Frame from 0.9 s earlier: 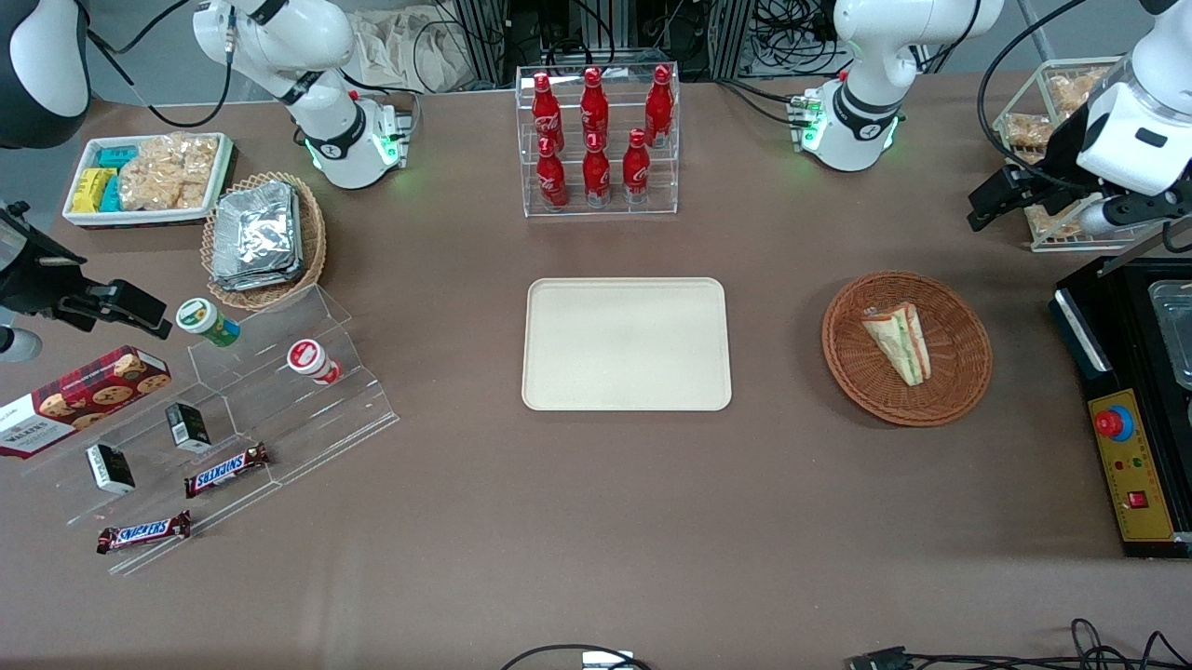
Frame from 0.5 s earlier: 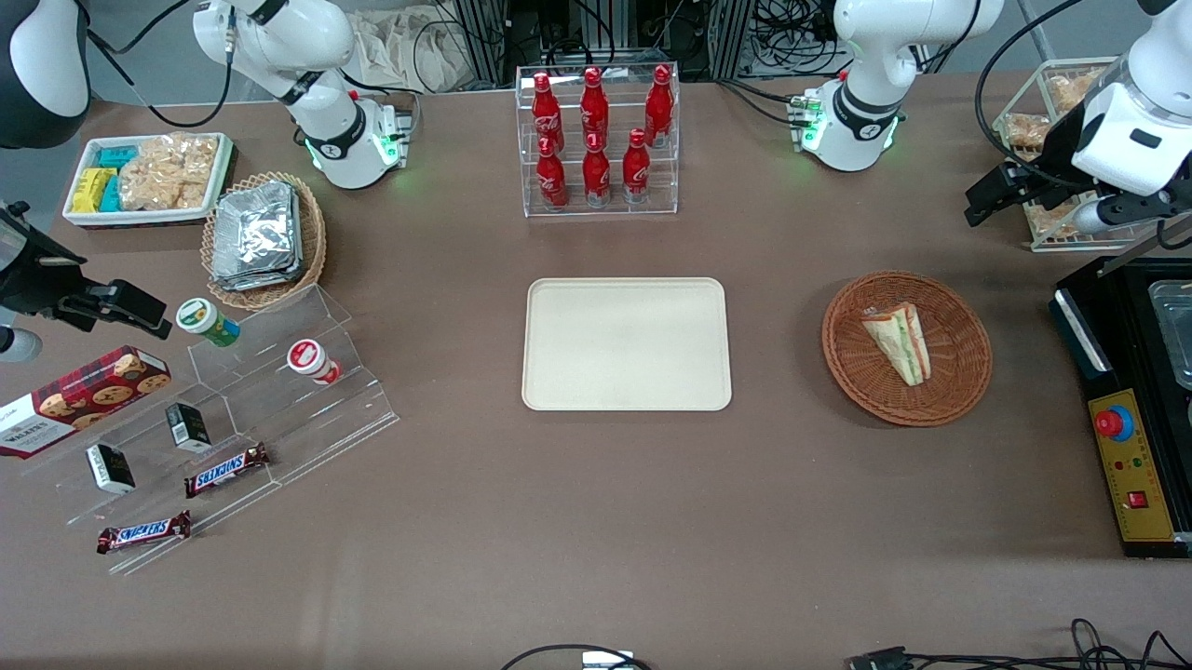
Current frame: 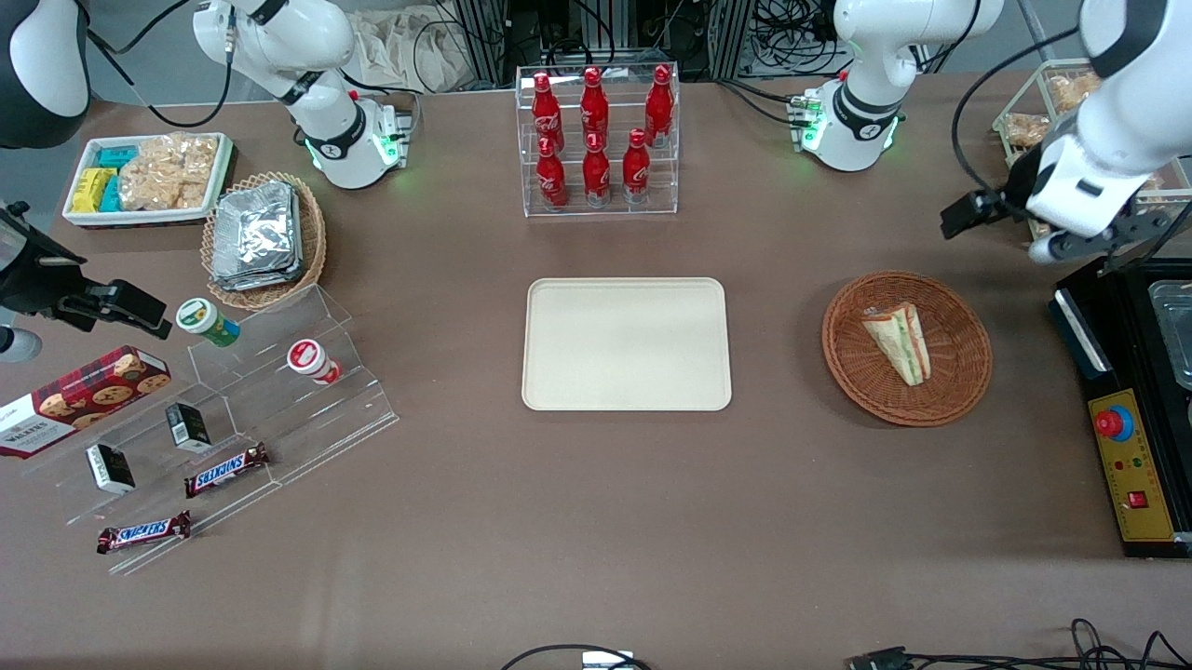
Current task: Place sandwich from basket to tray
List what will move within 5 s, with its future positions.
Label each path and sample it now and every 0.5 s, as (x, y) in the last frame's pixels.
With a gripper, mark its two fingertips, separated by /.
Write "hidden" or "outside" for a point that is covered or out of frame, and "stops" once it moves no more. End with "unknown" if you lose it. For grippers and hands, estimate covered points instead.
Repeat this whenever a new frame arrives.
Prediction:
wrapped triangular sandwich: (900, 341) (900, 341) (900, 341) (900, 341) (900, 340) (903, 335) (947, 292) (997, 239) (1000, 233) hidden hidden
gripper: (948, 233)/(1011, 217) (933, 305)/(986, 287) (903, 345)/(948, 329) (893, 351)/(937, 334) (891, 354)/(932, 337) (899, 353)/(913, 346) (938, 307)/(946, 304) (1014, 244)/(1024, 240) (949, 255)/(960, 253) (742, 286)/(752, 284) (712, 326)/(721, 326)

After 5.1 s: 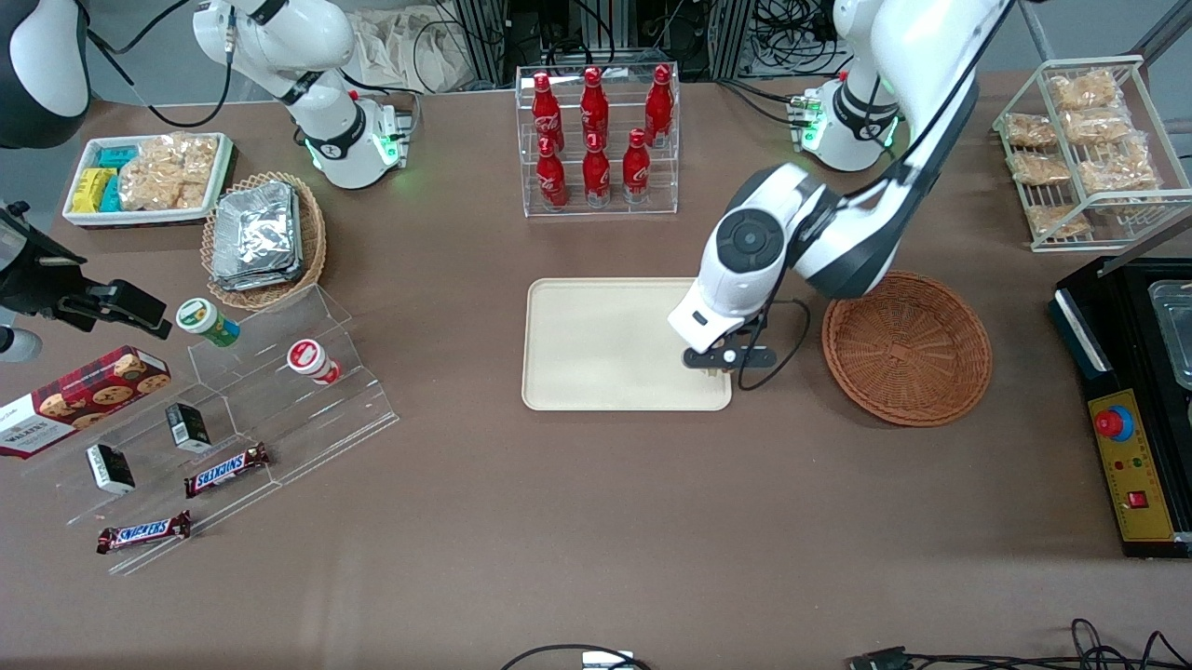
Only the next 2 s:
gripper: (711, 335)/(720, 336) (695, 363)/(703, 363) (682, 361)/(703, 360) (686, 371)/(737, 364) (819, 307)/(885, 301)

